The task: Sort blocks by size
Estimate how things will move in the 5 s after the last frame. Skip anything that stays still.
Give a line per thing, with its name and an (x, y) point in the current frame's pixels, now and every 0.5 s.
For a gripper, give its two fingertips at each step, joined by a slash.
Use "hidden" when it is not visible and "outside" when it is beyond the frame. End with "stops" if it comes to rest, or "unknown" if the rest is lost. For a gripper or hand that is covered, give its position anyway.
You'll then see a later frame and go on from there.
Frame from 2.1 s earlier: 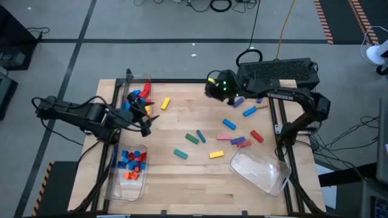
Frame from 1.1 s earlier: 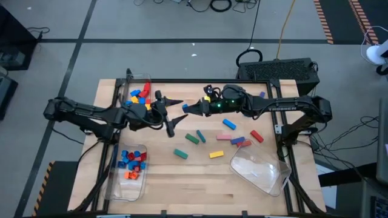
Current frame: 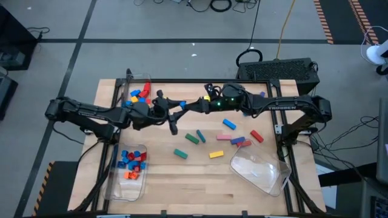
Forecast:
small blue block: (182, 105) (157, 130) (137, 148) (138, 153) (143, 156) stops
long yellow block: hidden (166, 104) (166, 104) (166, 104) (166, 104) (166, 104) (166, 104) (166, 104) (166, 103) (173, 101) (191, 95)
robot's left gripper: (188, 102)/(190, 109) (163, 126)/(165, 132) (133, 147)/(135, 152) (134, 146)/(137, 154) (137, 142)/(143, 152) (150, 119)/(159, 126) (163, 102)/(171, 109) (162, 101)/(170, 107) (164, 102)/(169, 106) (172, 101)/(175, 103) (189, 94)/(192, 96)
robot's right gripper: (184, 105)/(185, 106) (186, 100)/(188, 100) (189, 107)/(192, 106) (189, 112)/(193, 111) (190, 114)/(194, 112) (190, 117)/(193, 116) (189, 123)/(193, 121) (189, 123)/(193, 121) (189, 122)/(193, 121) (200, 123)/(206, 120) (216, 128)/(222, 125)

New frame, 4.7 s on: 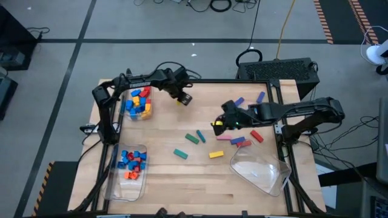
long yellow block: (180, 99) (198, 93) (218, 100) (221, 102) (224, 105) (227, 107) (232, 117) (242, 151) (255, 162) (255, 168) (254, 171)
robot's left gripper: (180, 99)/(182, 100) (195, 93)/(197, 95) (219, 97)/(219, 100) (227, 100)/(227, 102) (227, 101)/(228, 103) (228, 106)/(229, 108) (228, 109)/(230, 112) (222, 113)/(224, 120) (218, 122)/(218, 131) (215, 123)/(216, 132) (212, 116)/(214, 125)
robot's right gripper: (211, 124)/(217, 121) (215, 128)/(222, 124) (219, 121)/(225, 118) (224, 113)/(225, 110) (225, 110)/(226, 107) (223, 113)/(224, 110) (224, 121)/(224, 119) (242, 157)/(243, 156) (257, 167)/(259, 166) (257, 169)/(266, 164) (255, 148)/(255, 139)

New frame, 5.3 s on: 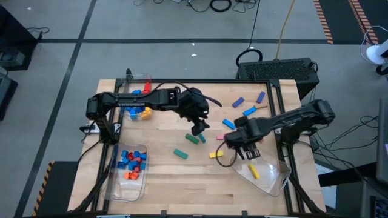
long yellow block: (254, 171) (253, 170) (256, 175) (260, 185) stops
clear plastic tray: (260, 170) (259, 169) (263, 175) (269, 185) stops
long blue block: (229, 124) (229, 124) (229, 124) (229, 124) (229, 124) (229, 124) (229, 124) (229, 124) (231, 126) (238, 131) (249, 152)
robot's left gripper: (207, 118)/(209, 127) (206, 119)/(208, 128) (206, 118)/(208, 128) (207, 118)/(208, 127) (207, 117)/(208, 126) (212, 119)/(213, 129) (205, 120)/(205, 129) (197, 113)/(198, 122) (187, 117)/(188, 126) (190, 125)/(188, 135) (195, 129)/(192, 137)
robot's right gripper: (246, 144)/(243, 136) (246, 141)/(246, 139) (262, 145)/(262, 144) (279, 155)/(280, 154) (267, 152)/(270, 146) (239, 135)/(243, 130) (232, 128)/(237, 122) (229, 128)/(234, 122) (233, 129)/(234, 127) (242, 136)/(243, 134) (253, 157)/(254, 154)

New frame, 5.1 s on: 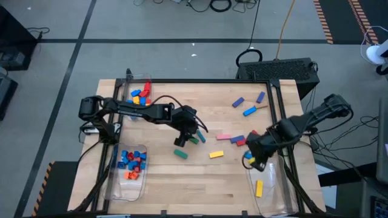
long blue block: (251, 156) (263, 172) (267, 181) (270, 183) (272, 183) (272, 183) (272, 183) (272, 183) (272, 183) hidden (272, 183)
long teal block: (201, 136) (201, 136) (201, 136) (204, 137) (211, 138) (223, 138) (223, 139) (227, 140) (253, 153) hidden hidden
robot's left gripper: (198, 129)/(194, 138) (201, 131)/(198, 139) (203, 132)/(200, 140) (201, 134)/(200, 137) (212, 140)/(211, 142) (224, 139)/(223, 141) (223, 139)/(222, 141) (225, 139)/(224, 141) (217, 130)/(216, 137) (208, 129)/(207, 136) (203, 127)/(203, 135)
robot's right gripper: (255, 161)/(257, 158) (268, 177)/(270, 175) (270, 189)/(276, 180) (257, 182)/(262, 177) (240, 167)/(243, 162) (227, 145)/(231, 138) (227, 142)/(230, 136) (228, 141)/(229, 140) (256, 154)/(257, 153) (278, 173)/(279, 172) (269, 181)/(271, 179)

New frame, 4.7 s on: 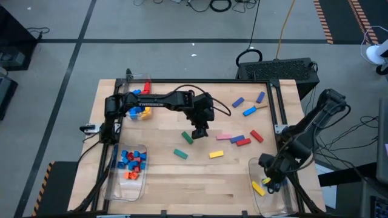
long dark green block: (187, 137) (187, 137) (187, 137) (187, 137) (187, 137) (186, 138) (184, 138) (183, 138) hidden (223, 128) (227, 134)
robot's left gripper: (208, 129)/(207, 136) (199, 127)/(199, 135) (192, 129)/(191, 137) (182, 131)/(181, 138) (190, 132)/(185, 138) (190, 134)/(185, 139) (186, 133)/(181, 138) (185, 134)/(180, 139) (196, 132)/(194, 135) (222, 126)/(221, 130) (224, 131)/(222, 135)
robot's right gripper: (273, 181)/(273, 180) (267, 182)/(270, 178) (261, 177)/(264, 172) (254, 159)/(257, 153) (246, 158)/(249, 152) (239, 168)/(243, 163) (238, 170)/(241, 165) (238, 169)/(241, 165) (229, 154)/(233, 152) (227, 141)/(231, 141) (227, 134)/(231, 135)

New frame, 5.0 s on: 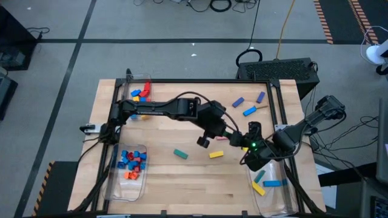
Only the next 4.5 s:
long dark green block: (227, 134) (228, 134) (240, 150) (273, 176) hidden hidden hidden hidden hidden (269, 174)
long sea-green block: (181, 154) (181, 154) (181, 154) (181, 154) (181, 154) (181, 154) hidden hidden (222, 139) (222, 138)
robot's left gripper: (224, 131)/(222, 135) (224, 129)/(222, 135) (208, 131)/(203, 141) (196, 140)/(191, 148) (186, 145)/(181, 153) (184, 147)/(179, 155) (184, 149)/(181, 155) (188, 149)/(186, 152) (216, 140)/(215, 144) (225, 137)/(223, 141)
robot's right gripper: (227, 134)/(231, 135) (229, 136)/(229, 136) (245, 150)/(246, 150) (278, 175)/(278, 175) (279, 181)/(282, 178) (275, 181)/(283, 176) (275, 183)/(282, 178) (268, 185)/(275, 180) (238, 165)/(243, 165) (229, 140)/(234, 141)

